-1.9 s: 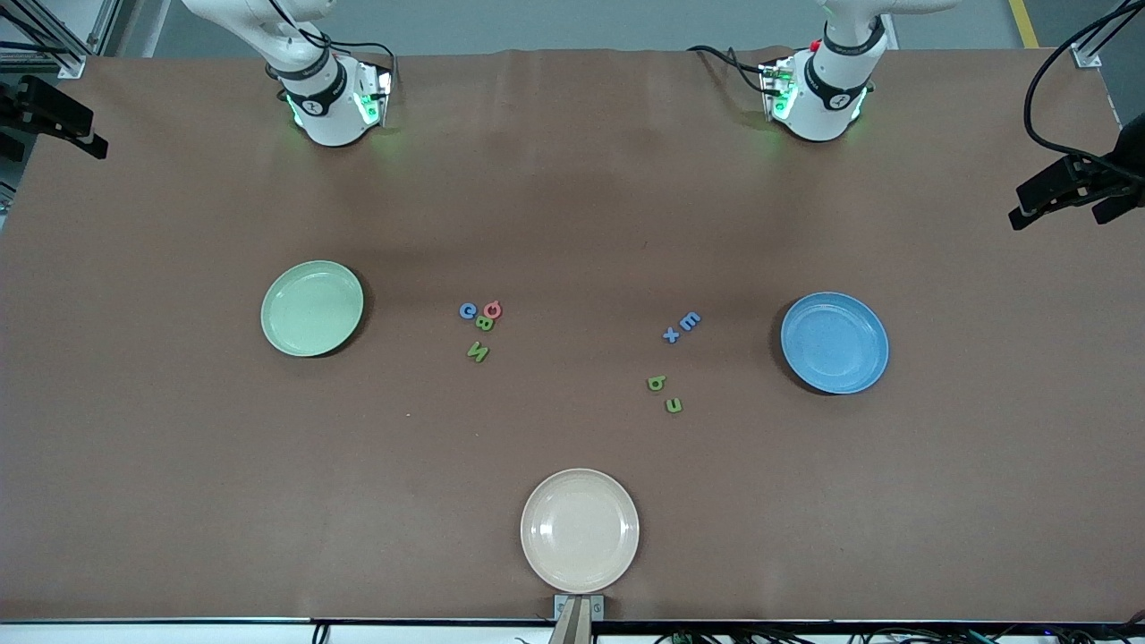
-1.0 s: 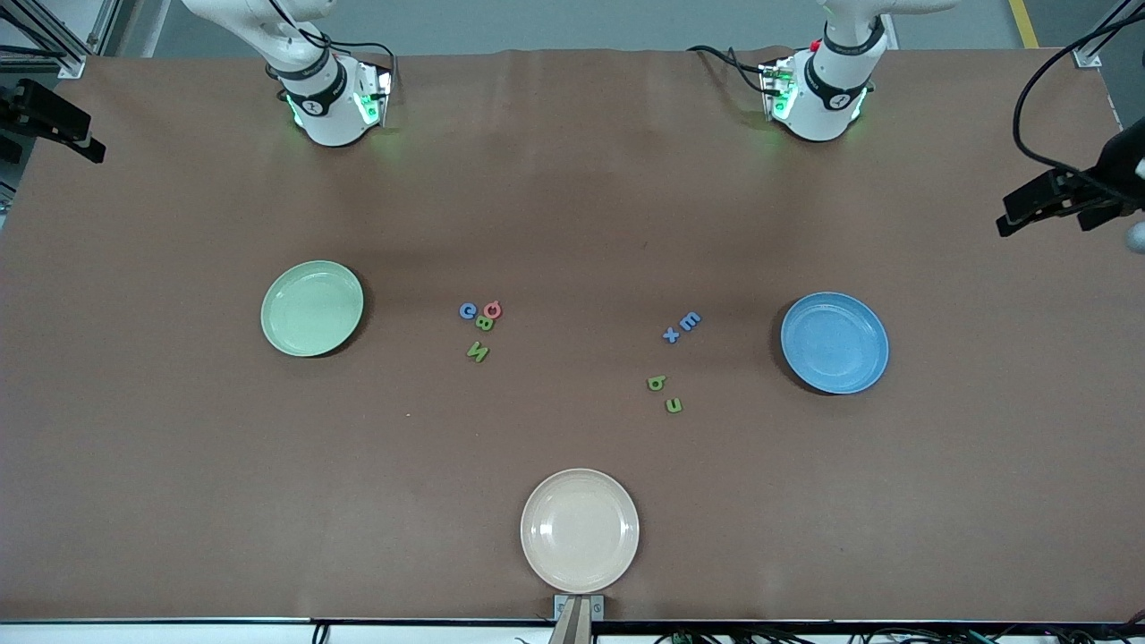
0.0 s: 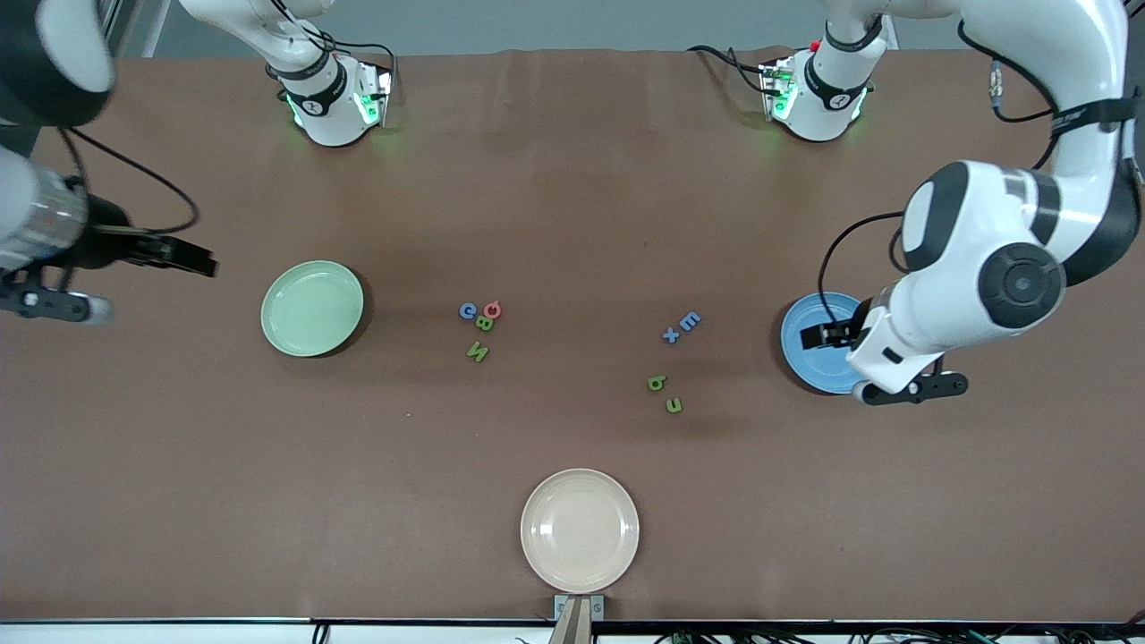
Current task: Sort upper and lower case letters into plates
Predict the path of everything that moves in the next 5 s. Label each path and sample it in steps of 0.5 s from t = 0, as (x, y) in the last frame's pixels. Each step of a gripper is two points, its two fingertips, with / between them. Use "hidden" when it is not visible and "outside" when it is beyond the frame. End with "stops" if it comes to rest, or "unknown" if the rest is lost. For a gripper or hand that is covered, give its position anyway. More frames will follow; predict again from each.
robot's left gripper: (811, 343)/(870, 335) (729, 387)/(779, 370) (671, 403)/(715, 387) (660, 409)/(704, 394) (659, 410)/(696, 397) (663, 408)/(688, 400) (665, 407)/(682, 401) (674, 413)/(686, 408) (726, 379)/(739, 375) (799, 346)/(812, 344) (823, 336)/(836, 336)
robot's right gripper: (147, 259)/(211, 269) (318, 290)/(370, 312) (415, 319)/(458, 344) (451, 332)/(490, 354) (472, 334)/(501, 351) (483, 344)/(489, 348) (456, 348)/(457, 348) (437, 353)/(443, 356) (437, 358)/(474, 372) (443, 357)/(480, 370) (458, 359)/(474, 365)

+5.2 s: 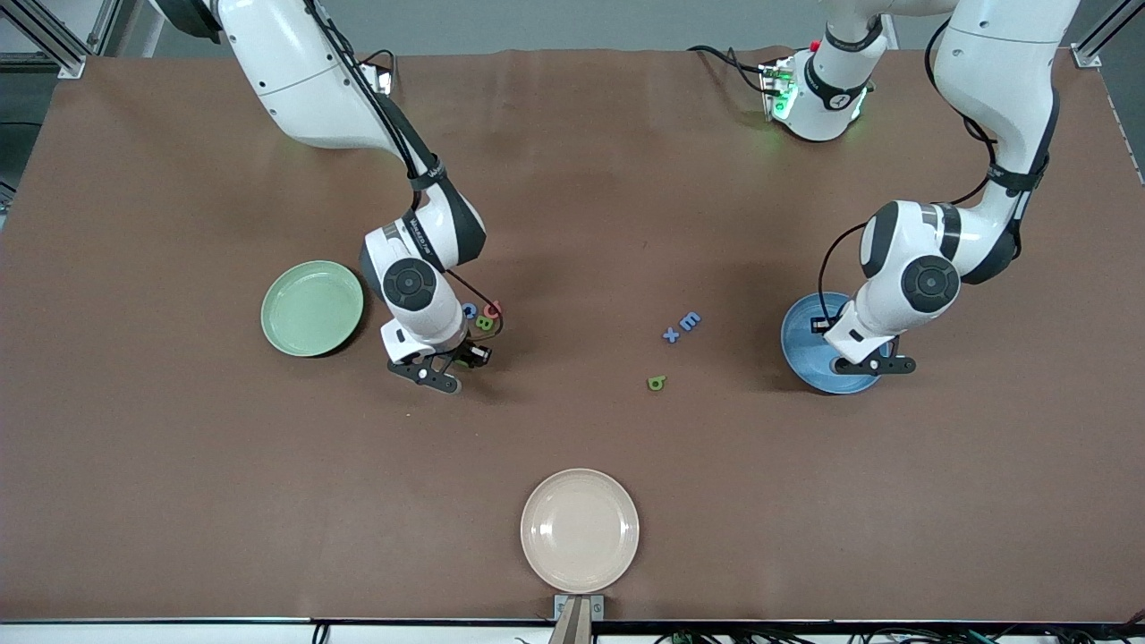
robot's left gripper: (827, 336)/(840, 336) (822, 336)/(839, 336) (799, 344)/(849, 343) (703, 363)/(751, 350) (643, 384)/(686, 367) (636, 389)/(677, 372) (638, 385)/(667, 374) (642, 386)/(668, 376) (645, 386)/(667, 378) (647, 385)/(664, 379) (654, 391)/(671, 384)
robot's right gripper: (456, 357)/(472, 363) (387, 353)/(404, 358) (320, 318)/(337, 321) (305, 299)/(321, 301) (294, 299)/(336, 305) (392, 298)/(434, 312) (451, 316)/(489, 334) (432, 320)/(475, 330) (432, 307)/(475, 314) (436, 299)/(479, 306) (452, 301)/(494, 312)

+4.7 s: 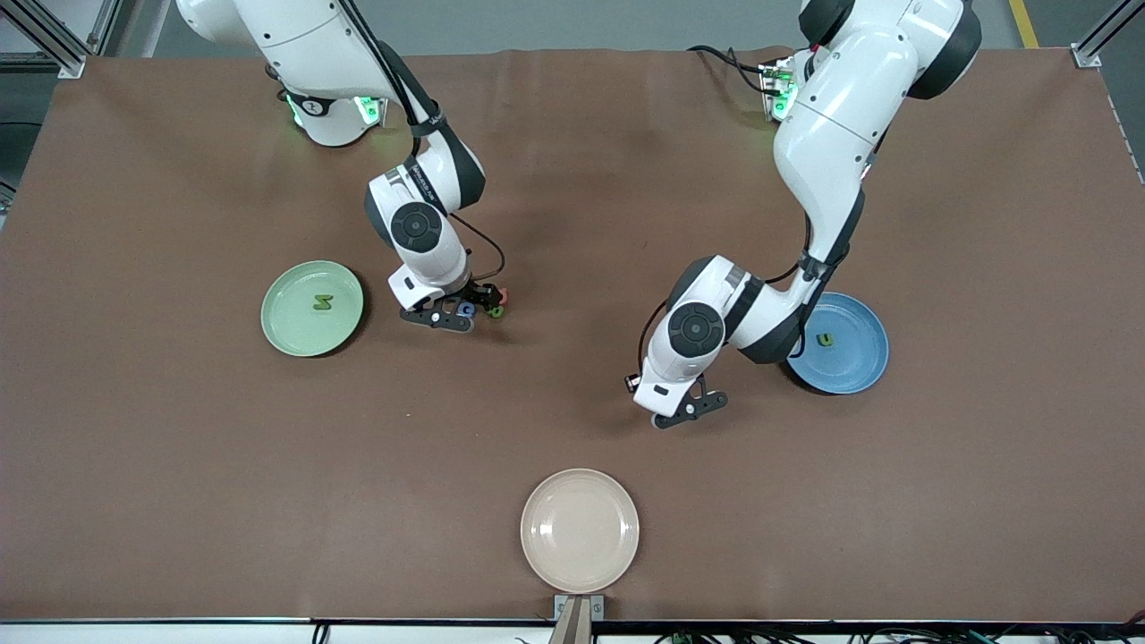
blue letter G: (467, 311) (467, 311) (465, 313) hidden hidden hidden hidden hidden hidden hidden (299, 297)
robot's left gripper: (647, 386)/(664, 380) (679, 392)/(696, 384) (775, 365)/(795, 359) (837, 355)/(856, 352) (841, 344)/(860, 342) (834, 348)/(871, 344) (775, 341)/(825, 344) (711, 324)/(757, 339) (687, 319)/(724, 345) (678, 312)/(709, 336) (678, 312)/(705, 333)
robot's right gripper: (444, 298)/(486, 306) (453, 304)/(495, 315) (445, 304)/(486, 316) (440, 306)/(478, 317) (452, 309)/(468, 314) (419, 312)/(435, 316) (316, 304)/(334, 306) (282, 300)/(299, 300) (279, 297)/(305, 298) (301, 302)/(345, 309) (412, 295)/(455, 307)

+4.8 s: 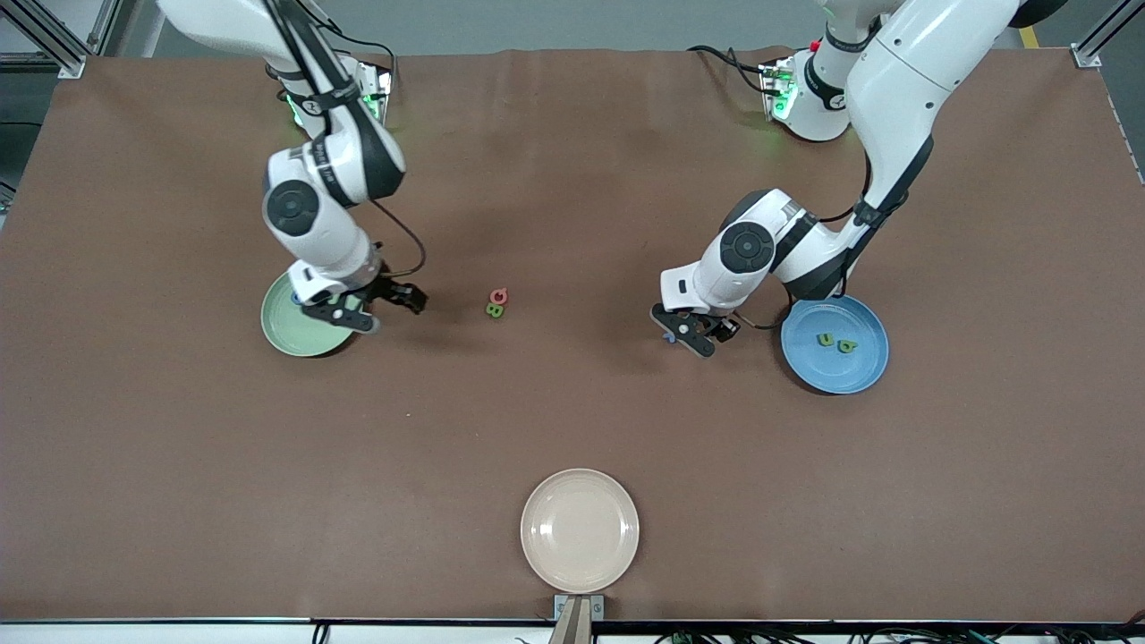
green letter B: (496, 311) (496, 311) (496, 311) (494, 312) (487, 317) hidden hidden hidden (343, 308) stops
robot's left gripper: (679, 312)/(706, 334) (679, 312)/(702, 331) (680, 313)/(699, 328) (683, 315)/(697, 327) (685, 319)/(696, 328) (727, 328)/(740, 336) (789, 328)/(804, 331) (806, 329)/(820, 332) (809, 327)/(822, 330) (804, 327)/(818, 331) (799, 332)/(834, 342)
robot's right gripper: (369, 299)/(412, 310) (455, 293)/(496, 307) (478, 300)/(514, 313) (487, 305)/(511, 314) (478, 313)/(493, 319) (393, 318)/(410, 322) (331, 294)/(348, 298) (329, 295)/(346, 299) (319, 291)/(362, 301) (435, 272)/(475, 286) (480, 288)/(512, 302)

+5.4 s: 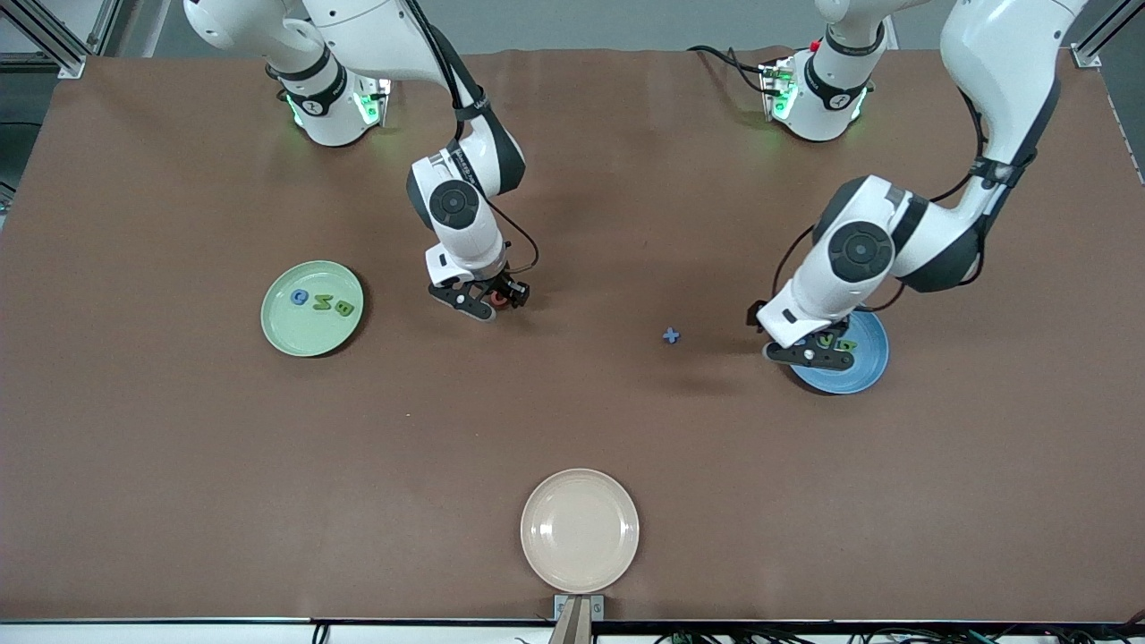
red letter Q: (499, 297) (499, 302) hidden hidden hidden (311, 338) stops
robot's left gripper: (761, 329)/(812, 335) (681, 334)/(729, 327) (659, 338)/(705, 333) (652, 334)/(697, 331) (653, 334)/(693, 330) (653, 336)/(688, 333) (657, 337)/(684, 334) (662, 337)/(680, 336) (663, 339)/(679, 337) (708, 354)/(726, 353) (812, 349)/(831, 350)
robot's right gripper: (489, 290)/(516, 302) (493, 296)/(508, 303) (405, 316)/(422, 321) (289, 328)/(308, 330) (280, 325)/(299, 326) (279, 323)/(317, 326) (259, 328)/(308, 330) (144, 314)/(203, 318) (118, 317)/(181, 321) (124, 309)/(188, 311) (123, 309)/(189, 308)

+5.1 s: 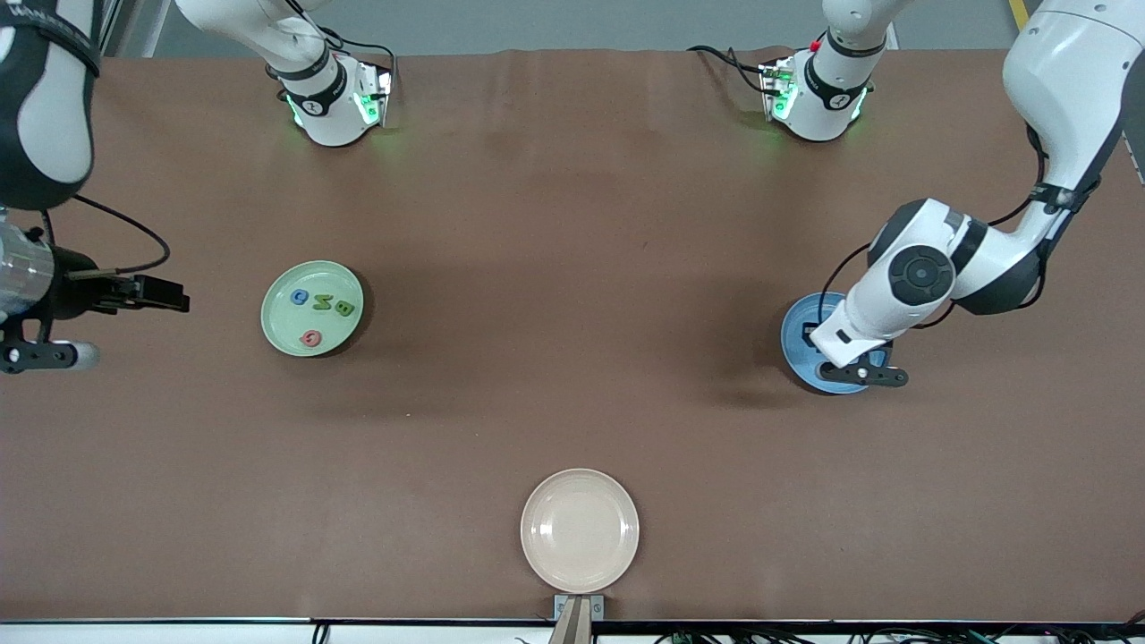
robot's left gripper: (821, 349)/(840, 351) (826, 352)/(844, 357) (828, 356)/(845, 361) (825, 356)/(846, 363) (851, 339)/(902, 351) (896, 319)/(953, 328) (905, 323)/(964, 331) (910, 323)/(968, 330) (917, 312)/(974, 318) (940, 296)/(1001, 300) (966, 283)/(1029, 285)
robot's right gripper: (119, 307)/(185, 305) (84, 274)/(152, 270) (90, 256)/(160, 250) (79, 211)/(152, 204) (49, 182)/(127, 175) (29, 157)/(110, 151) (38, 153)/(116, 146) stops

